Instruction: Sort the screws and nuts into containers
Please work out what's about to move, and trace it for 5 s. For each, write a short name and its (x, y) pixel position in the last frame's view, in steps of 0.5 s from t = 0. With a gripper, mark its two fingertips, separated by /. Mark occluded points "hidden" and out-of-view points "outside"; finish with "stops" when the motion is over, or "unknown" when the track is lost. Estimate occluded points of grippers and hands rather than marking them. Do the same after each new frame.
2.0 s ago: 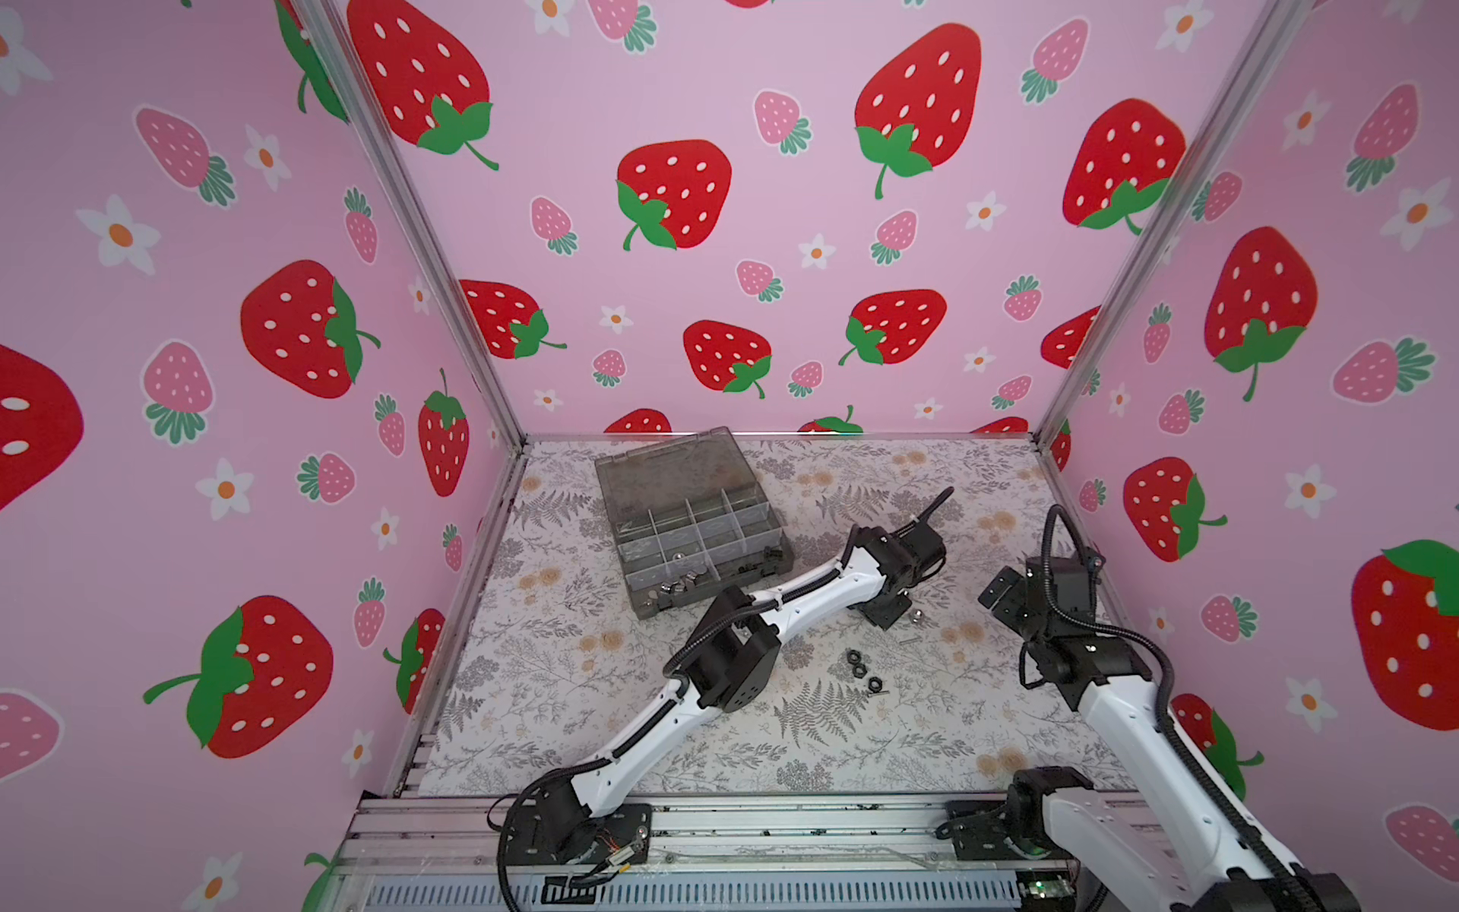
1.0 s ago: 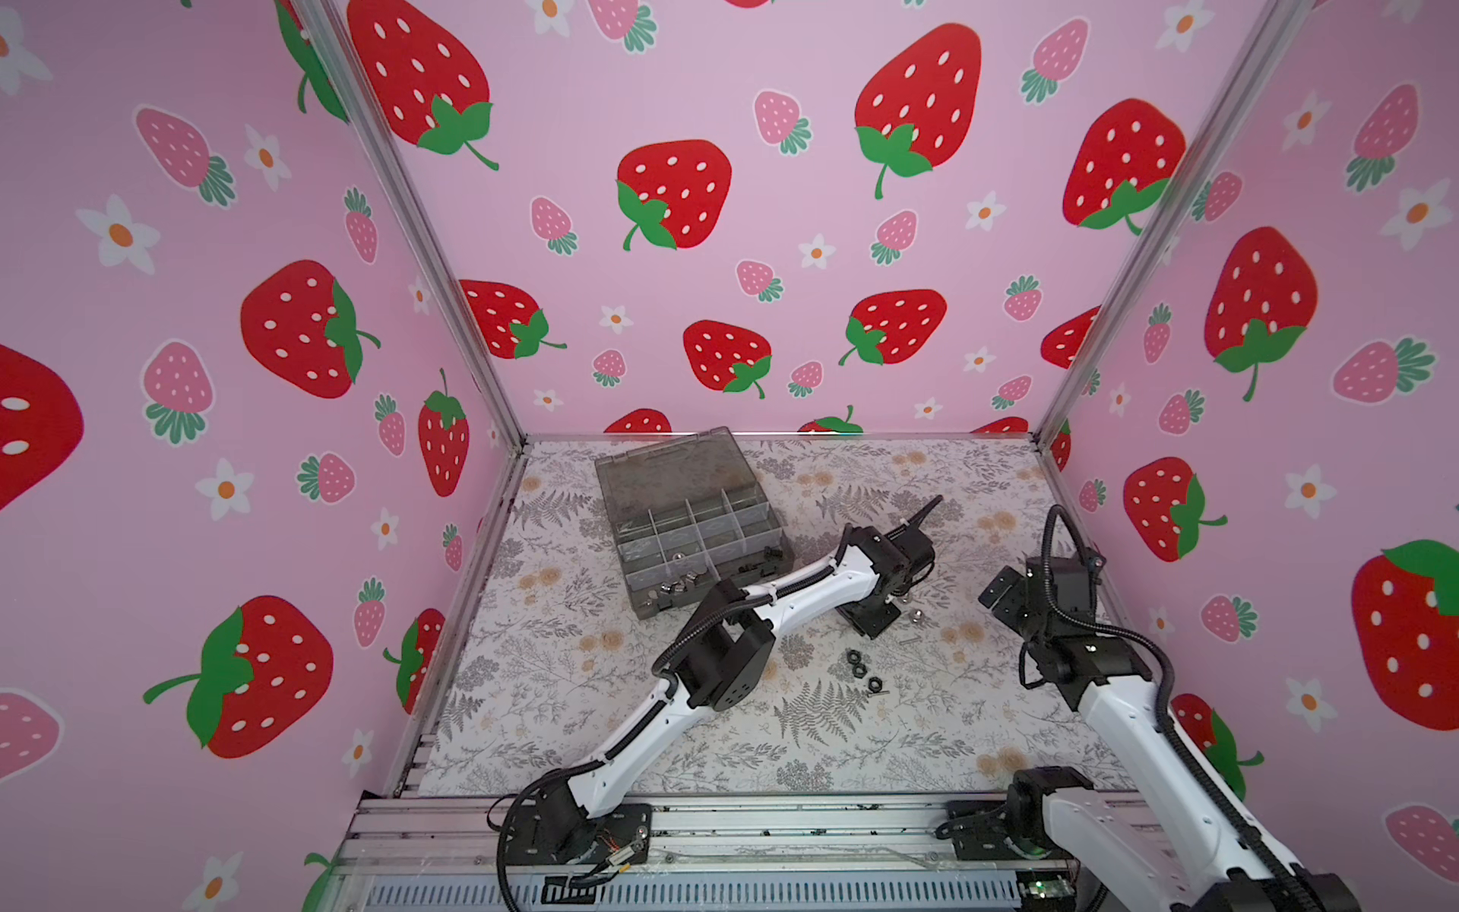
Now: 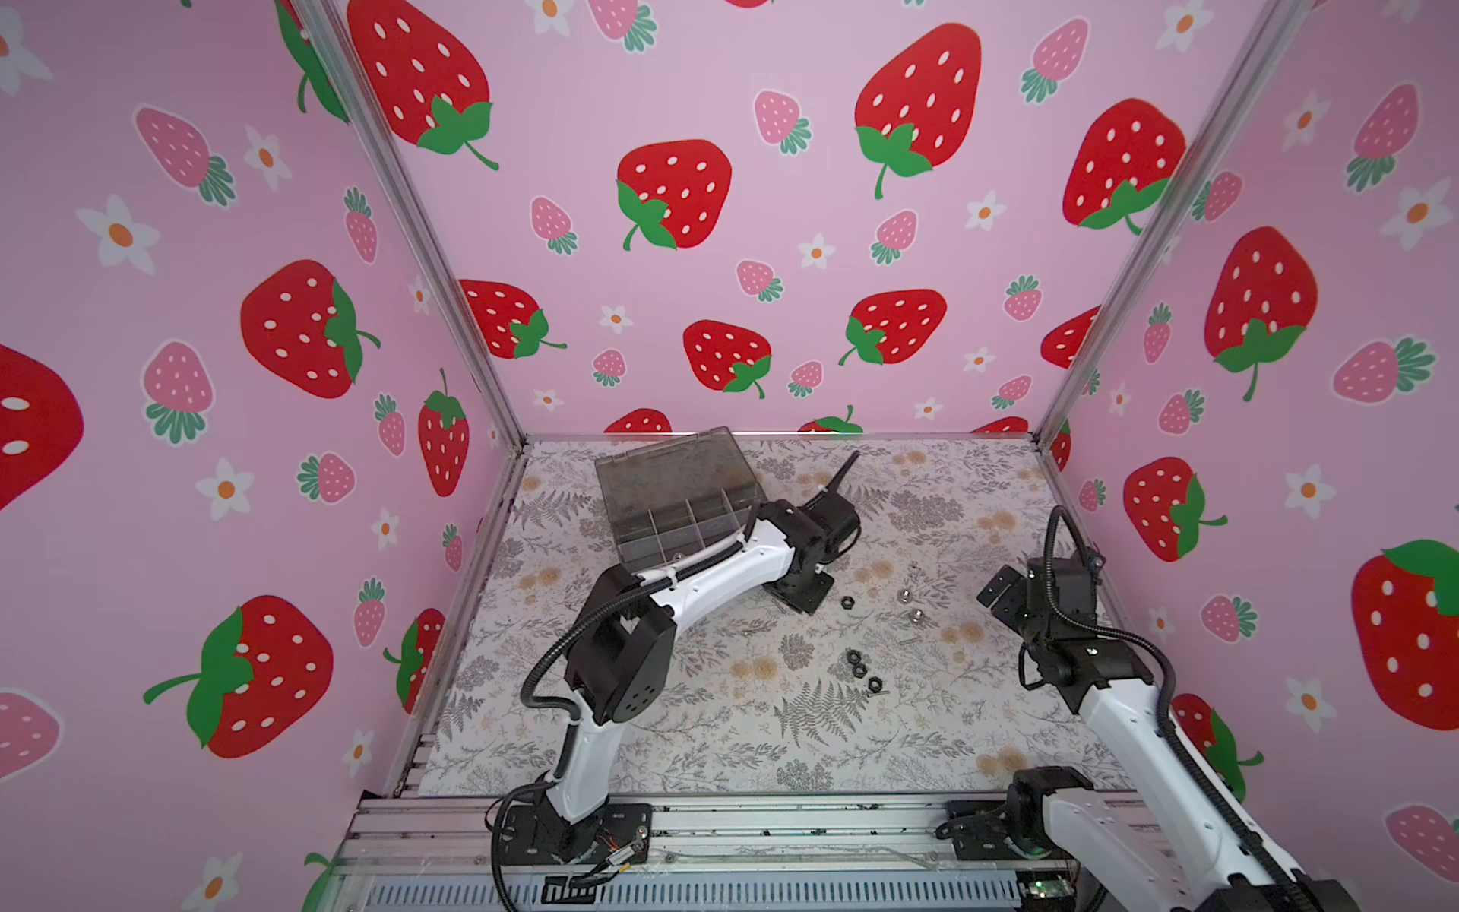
robot's left gripper: (789, 595)/(801, 603) (696, 539)/(710, 540) (673, 546)/(686, 546) (671, 546)/(689, 546) (678, 536)/(699, 536) (794, 557)/(816, 562) (882, 575)/(902, 583) (891, 589)/(912, 599) (897, 594)/(918, 606) (895, 586)/(909, 597) (891, 586)/(902, 595)

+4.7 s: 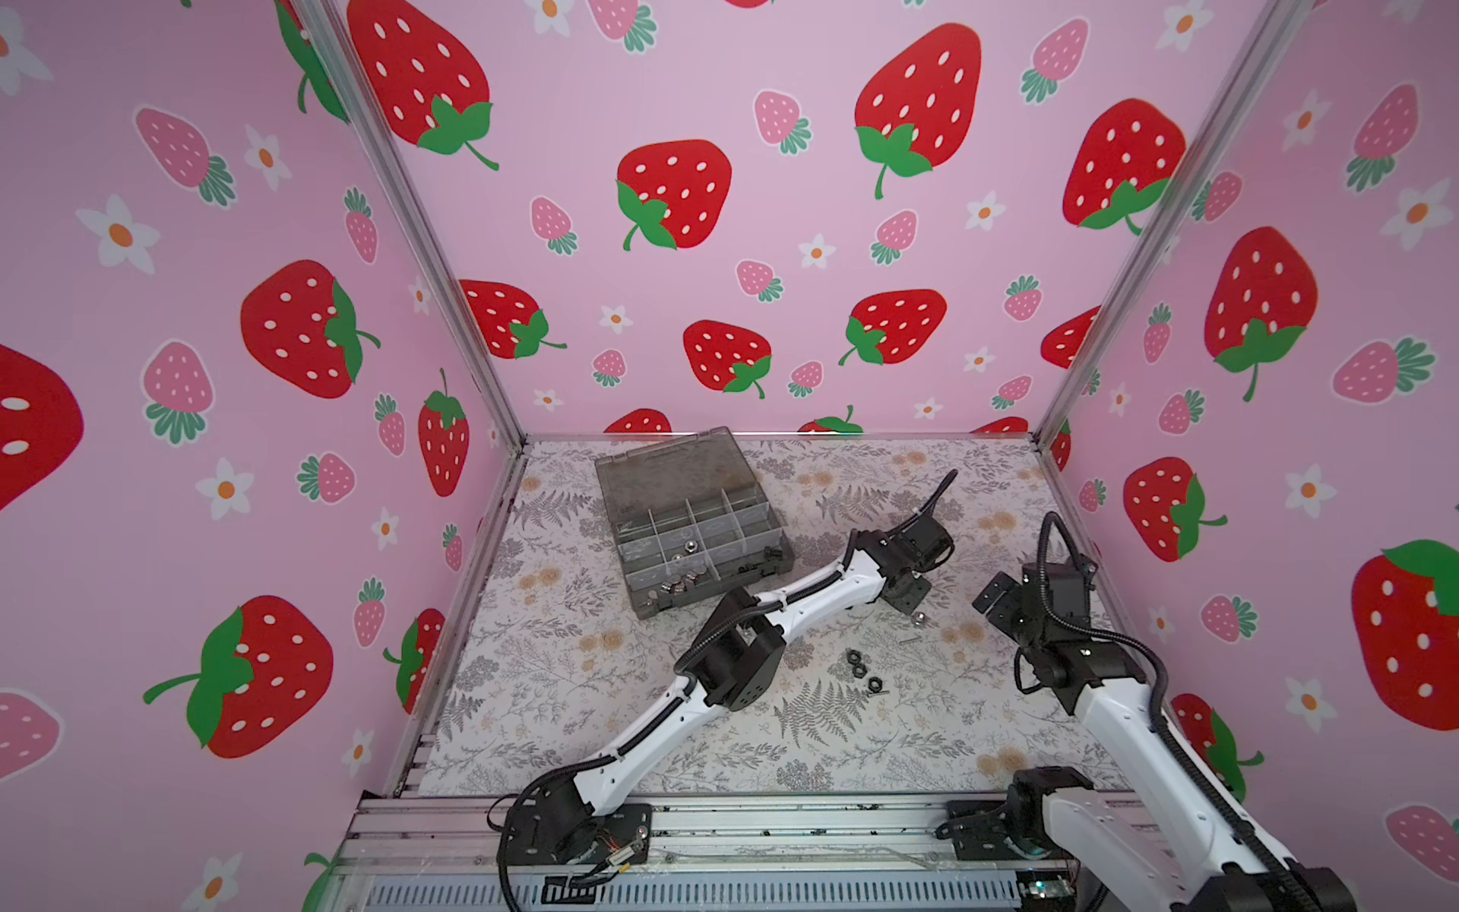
robot's left gripper: (894, 586)/(907, 596) (885, 588)/(896, 596) (861, 609)/(872, 618) (856, 615)/(868, 626) (853, 620)/(863, 630) (821, 641)/(831, 651) (800, 617)/(812, 626) (744, 572)/(757, 576) (681, 540)/(694, 541) (669, 537)/(682, 537) (666, 536)/(688, 536)
robot's right gripper: (992, 587)/(1043, 625) (991, 586)/(1042, 624) (991, 586)/(1042, 624) (991, 586)/(1042, 624) (991, 586)/(1043, 625) (991, 585)/(1042, 624) (989, 583)/(1040, 621) (980, 577)/(1030, 612) (969, 579)/(1020, 613) stops

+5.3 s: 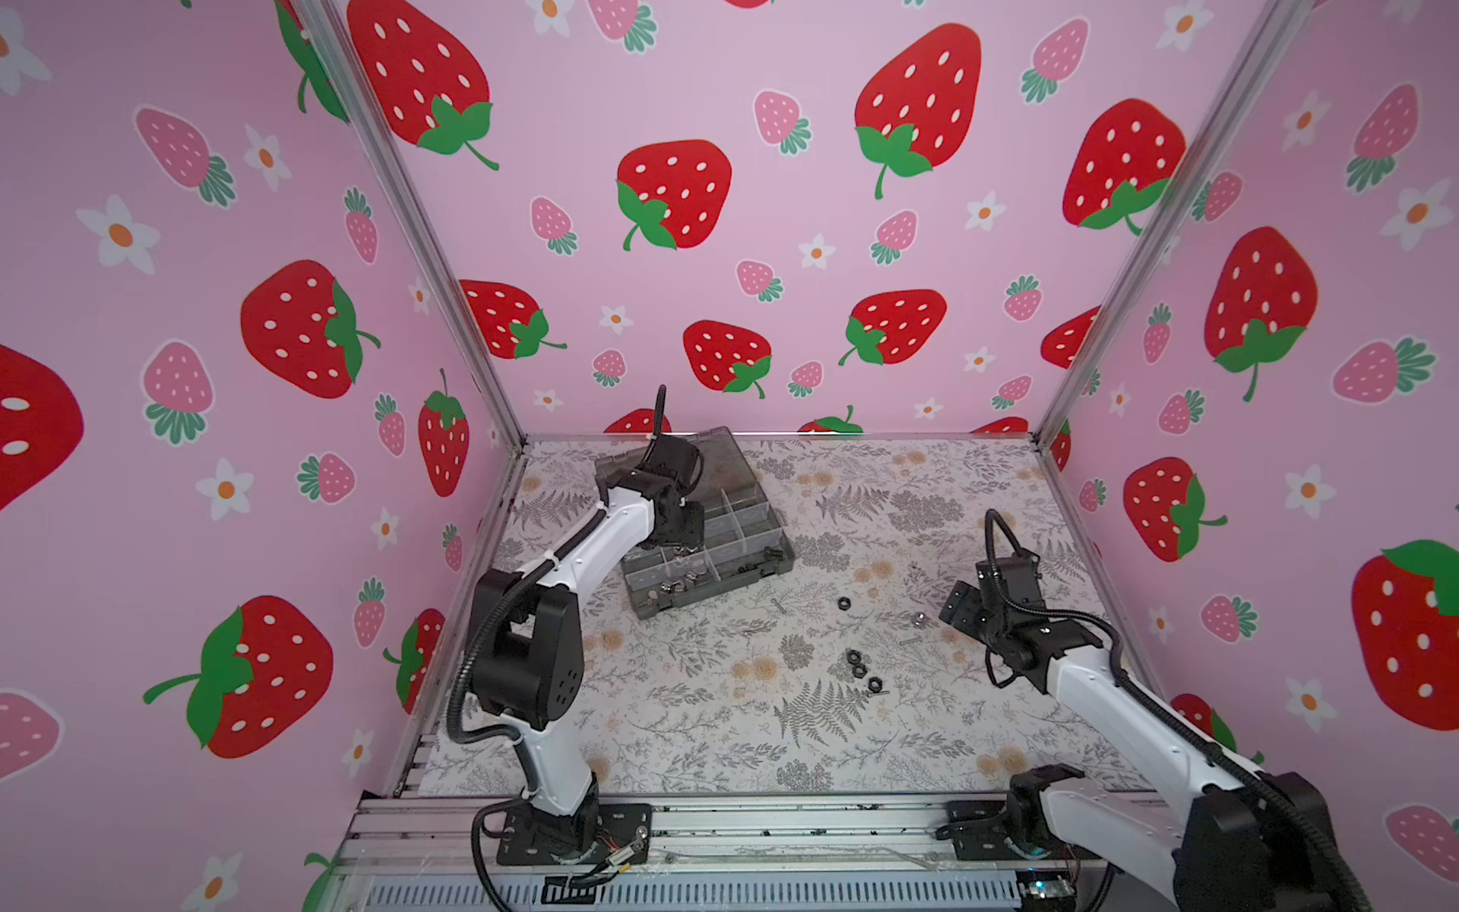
robot's left gripper: (659, 535)/(696, 534) (624, 568)/(682, 557) (591, 604)/(650, 583) (581, 609)/(639, 583) (571, 616)/(627, 584) (566, 622)/(621, 588) (564, 625)/(619, 591) (564, 626)/(620, 592) (565, 630)/(620, 597) stops
robot's right gripper: (951, 600)/(1000, 624) (917, 616)/(950, 627) (907, 613)/(933, 619) (908, 616)/(928, 620) (904, 616)/(920, 619) (898, 615)/(918, 618) (899, 616)/(914, 618) (886, 614)/(901, 616) (798, 560)/(812, 558) (691, 532)/(704, 527) (674, 533)/(687, 528)

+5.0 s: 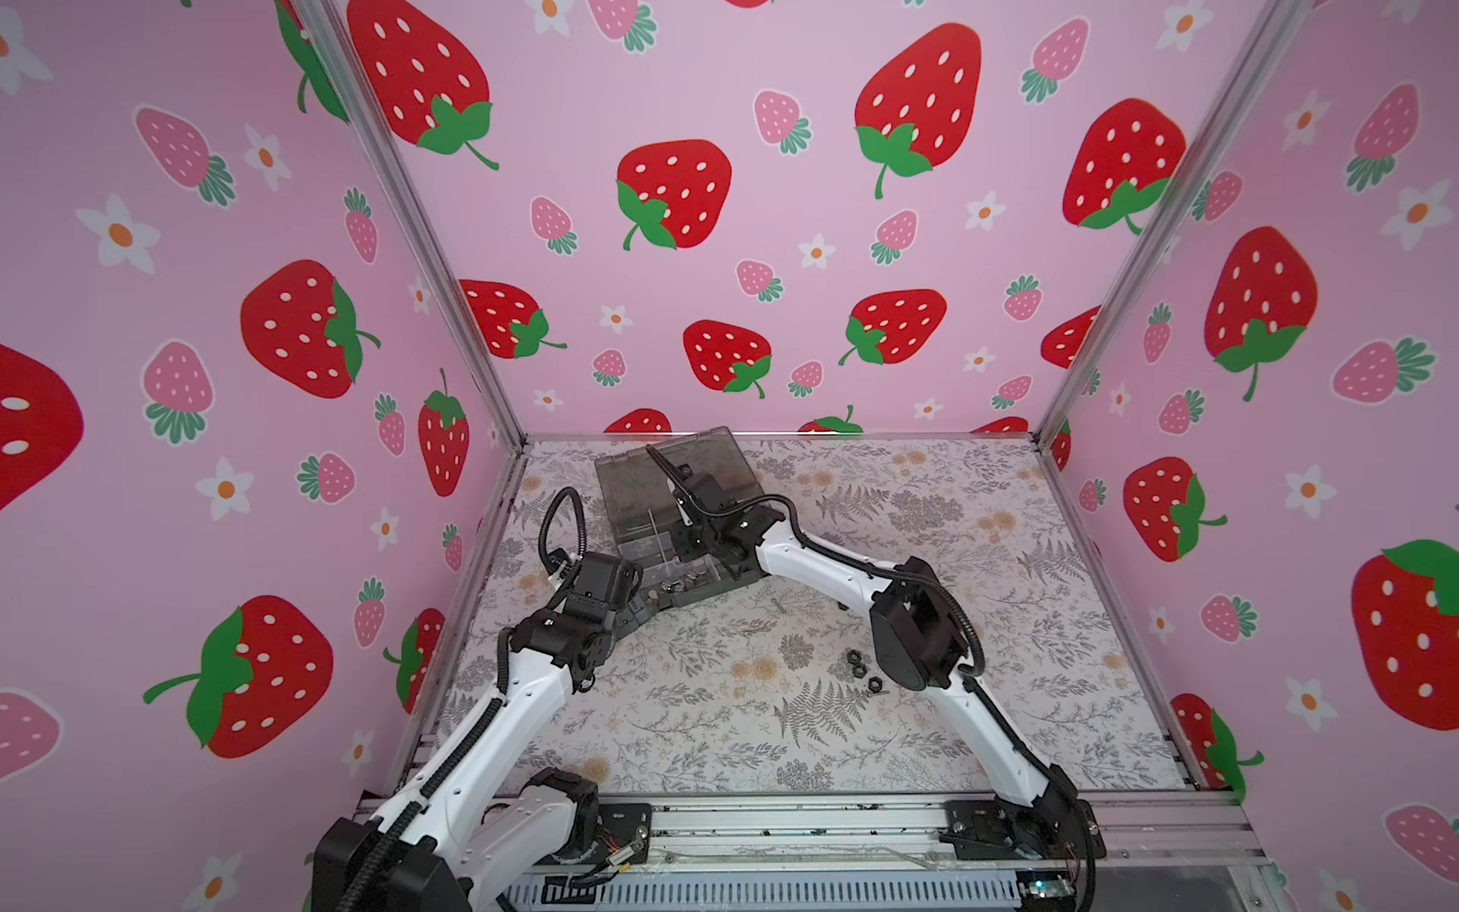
robot's right gripper: (674, 533)/(687, 528) (666, 532)/(693, 520) (747, 553)/(778, 543) (834, 600)/(866, 597) (837, 601)/(859, 598) (834, 602)/(852, 600) (837, 603)/(850, 602) (837, 602)/(848, 601) (794, 553)/(805, 551) (728, 520)/(739, 516) (715, 526)/(727, 522)

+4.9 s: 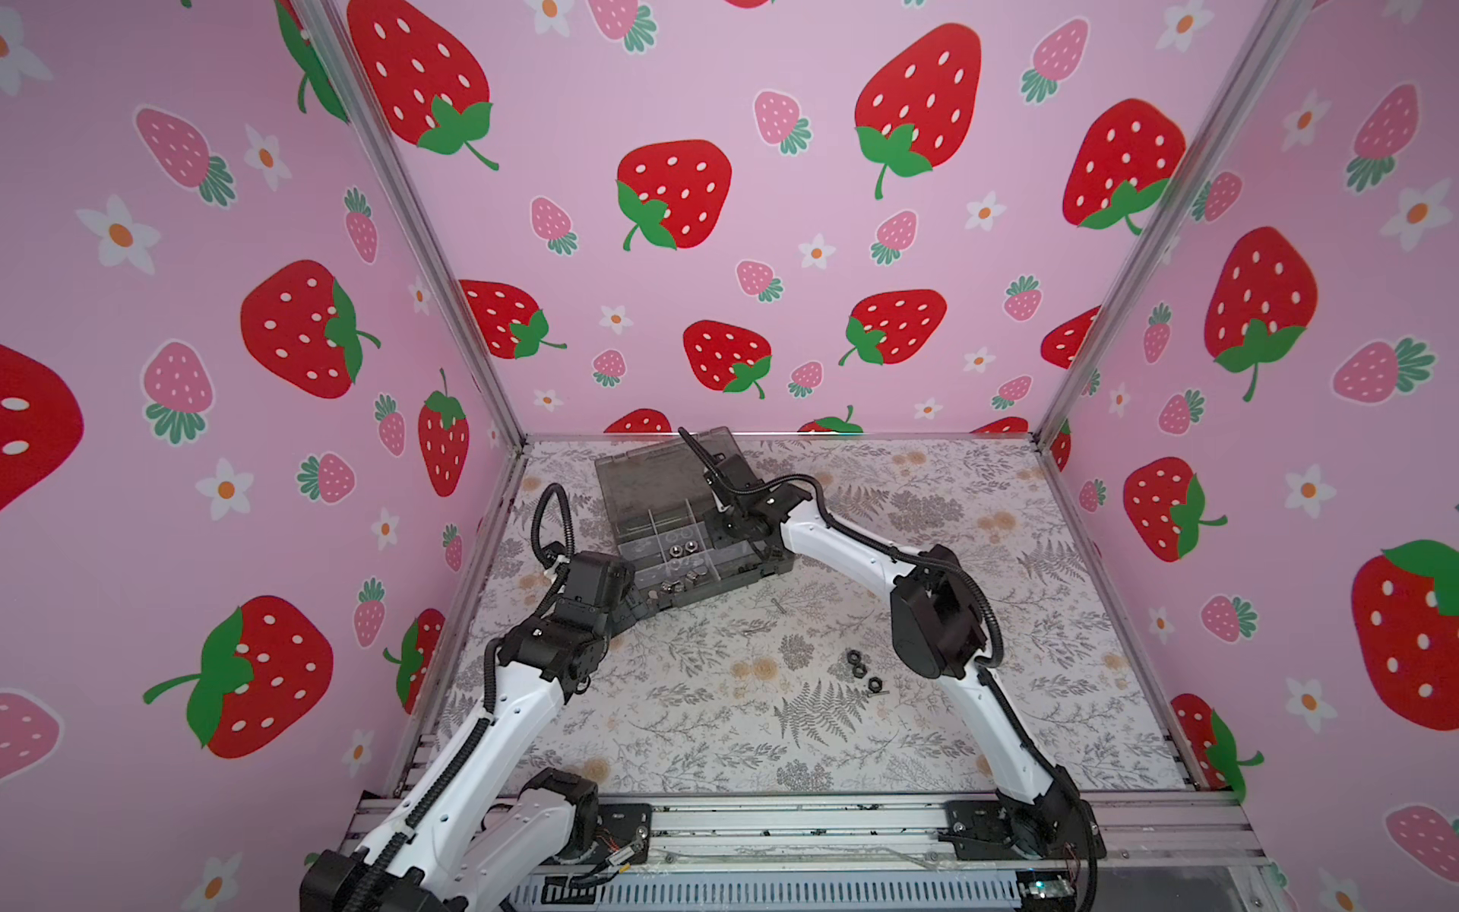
robot's right gripper: (715, 524)/(725, 520) (709, 520)/(730, 513) (741, 530)/(764, 523) (812, 606)/(839, 601) (834, 652)/(861, 645) (842, 658)/(866, 652) (844, 659)/(862, 655) (845, 657)/(856, 654) (806, 608)/(817, 605) (758, 548)/(769, 545) (728, 521)/(738, 518)

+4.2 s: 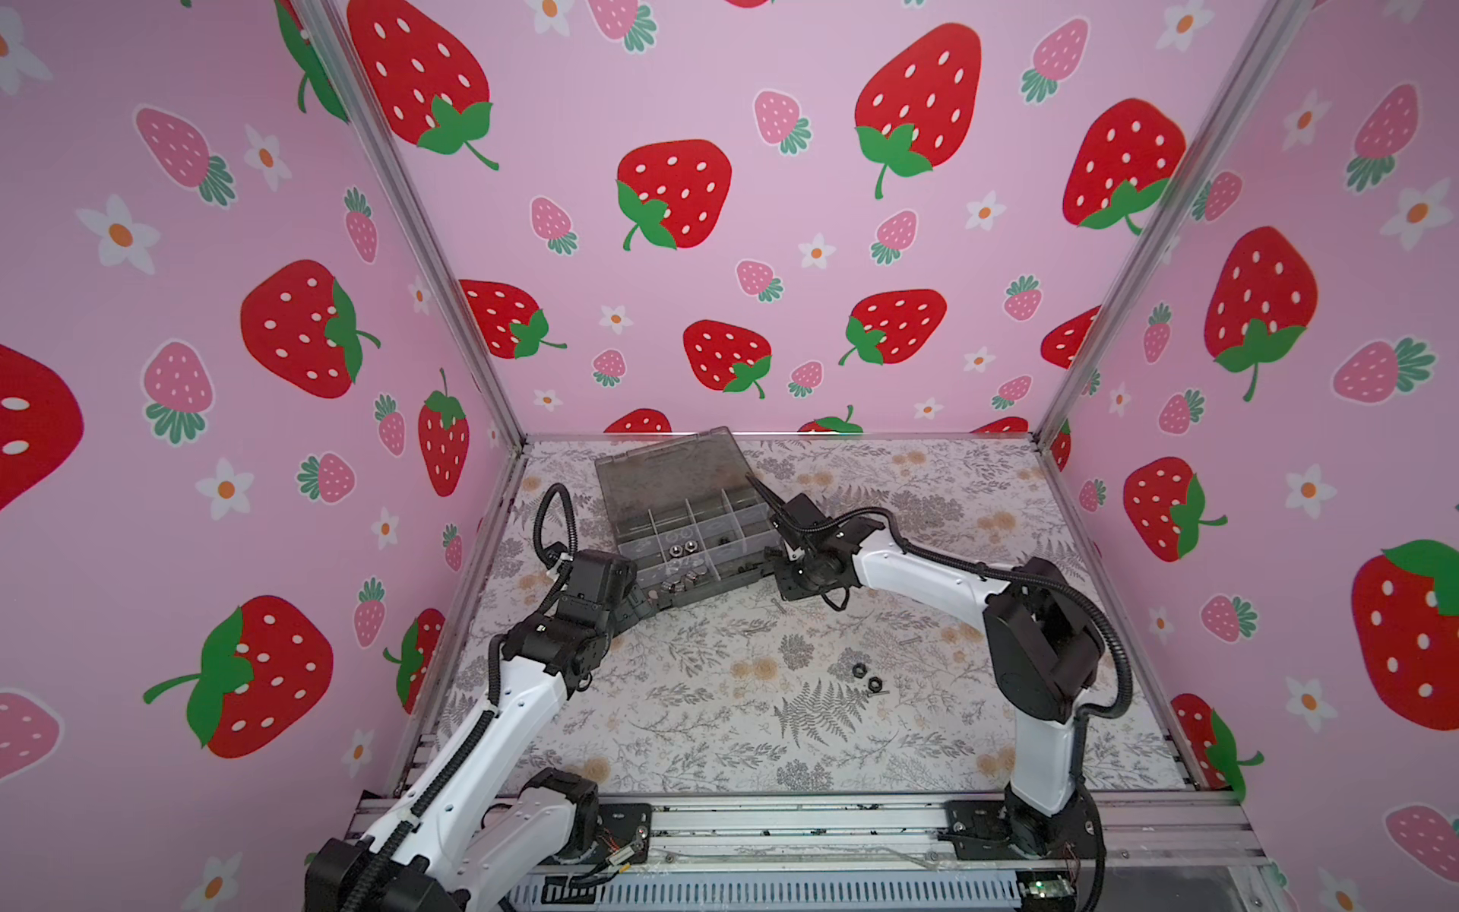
robot's right gripper: (786, 584)/(797, 582) (739, 525)/(750, 522) (727, 527)/(737, 524) (717, 520)/(734, 513) (736, 529)/(755, 523) (812, 573)/(835, 570) (842, 629)/(870, 628) (846, 665)/(873, 663) (864, 687)/(888, 685) (861, 684)/(881, 682) (858, 683)/(874, 682)

